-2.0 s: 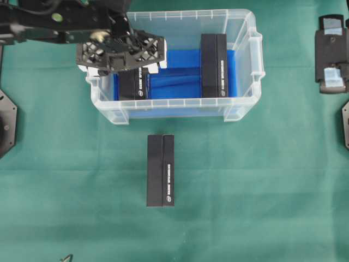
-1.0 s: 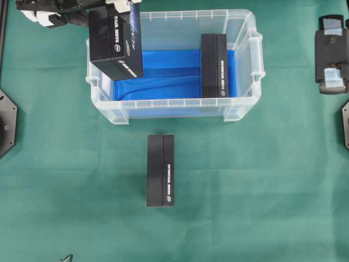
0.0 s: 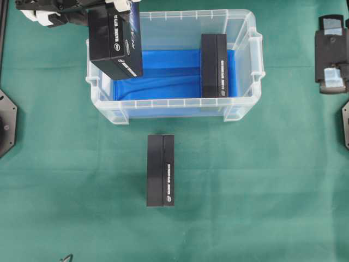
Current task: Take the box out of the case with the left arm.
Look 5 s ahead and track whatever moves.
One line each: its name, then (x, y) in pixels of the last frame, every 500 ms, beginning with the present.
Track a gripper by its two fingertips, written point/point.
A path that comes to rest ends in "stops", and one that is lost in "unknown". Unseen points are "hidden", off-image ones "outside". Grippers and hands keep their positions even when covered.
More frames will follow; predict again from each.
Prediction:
black RealSense box: (116, 38) (116, 38) (115, 55) (112, 97) (110, 138) (111, 150) (113, 155) (115, 160) (116, 165) stops
left gripper: (86, 19)/(129, 12) (86, 19)/(129, 12) (86, 39)/(129, 33) (84, 89)/(130, 85) (83, 139)/(132, 138) (87, 153)/(132, 153) (92, 159)/(133, 161) (94, 164)/(133, 165) (96, 168)/(134, 170) (93, 169)/(135, 171) (91, 169)/(137, 172)

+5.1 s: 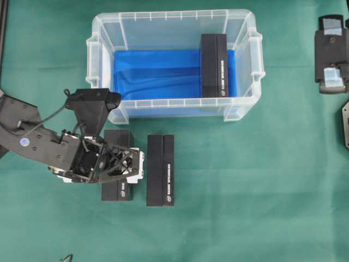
left gripper: (90, 169)/(137, 172) (68, 161)/(127, 163) (60, 154)/(123, 156) (9, 152)/(74, 153) (5, 122)/(66, 122) (3, 92)/(59, 92) (0, 62)/(53, 61) (7, 62)/(61, 60) (14, 64)/(70, 60) (51, 59)/(112, 55) (111, 52)/(172, 50)

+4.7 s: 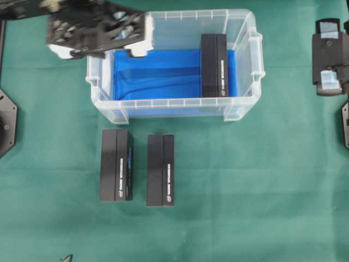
left gripper: (75, 55)/(137, 52) (136, 50)/(197, 49) (183, 49)/(240, 52) (184, 50)/(240, 53) (185, 50)/(241, 53) (185, 51)/(241, 54) (185, 52)/(240, 55) (183, 56)/(236, 59) (184, 59)/(235, 63) (184, 61)/(233, 64) (184, 63)/(232, 66)
right gripper: (328, 26)/(329, 87) (326, 27)/(327, 88) (330, 26)/(332, 88) (333, 26)/(334, 88) (336, 25)/(337, 87) stops

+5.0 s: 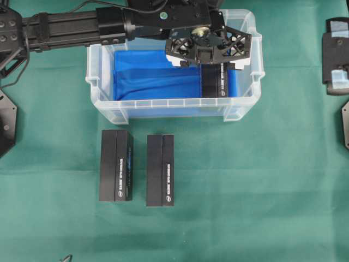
black RealSense box: (214, 70) (213, 70) (212, 70) (212, 70) (217, 62) (224, 48) (228, 34) (224, 39) (222, 40) (224, 49) (225, 98)
left gripper: (184, 63)/(232, 66) (187, 66)/(232, 69) (191, 68)/(229, 70) (192, 69)/(228, 69) (195, 60)/(234, 58) (194, 39)/(240, 34) (191, 16)/(243, 8) (189, 22)/(241, 15) (189, 23)/(240, 18) (191, 34)/(242, 29) (193, 92)/(245, 88)

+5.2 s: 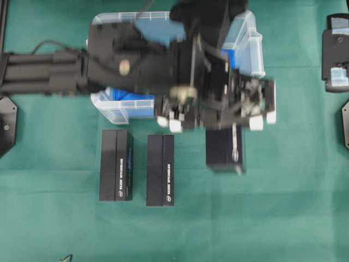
black RealSense box: (225, 126) (217, 145) (211, 158) (206, 161) (203, 167) (204, 175) (204, 175) (207, 174) stops
left gripper: (193, 123)/(246, 120) (188, 148)/(239, 146) (185, 164)/(232, 163) (183, 167)/(225, 166) (182, 172)/(220, 171) (182, 177)/(221, 179) (182, 178)/(221, 180) (176, 176)/(226, 177) (173, 163)/(230, 163) (176, 153)/(237, 152) (172, 149)/(236, 149)

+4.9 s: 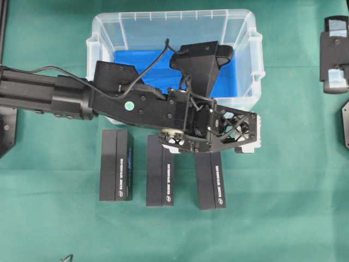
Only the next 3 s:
left gripper: (179, 148)/(243, 148) (150, 152)/(215, 151) (74, 149)/(138, 146) (21, 144)/(86, 142) (6, 133)/(69, 130) (1, 96)/(63, 91) (0, 68)/(58, 65)
right gripper: (336, 23)/(336, 85) (335, 24)/(335, 86) (332, 27)/(332, 88) (330, 30)/(330, 90) stops

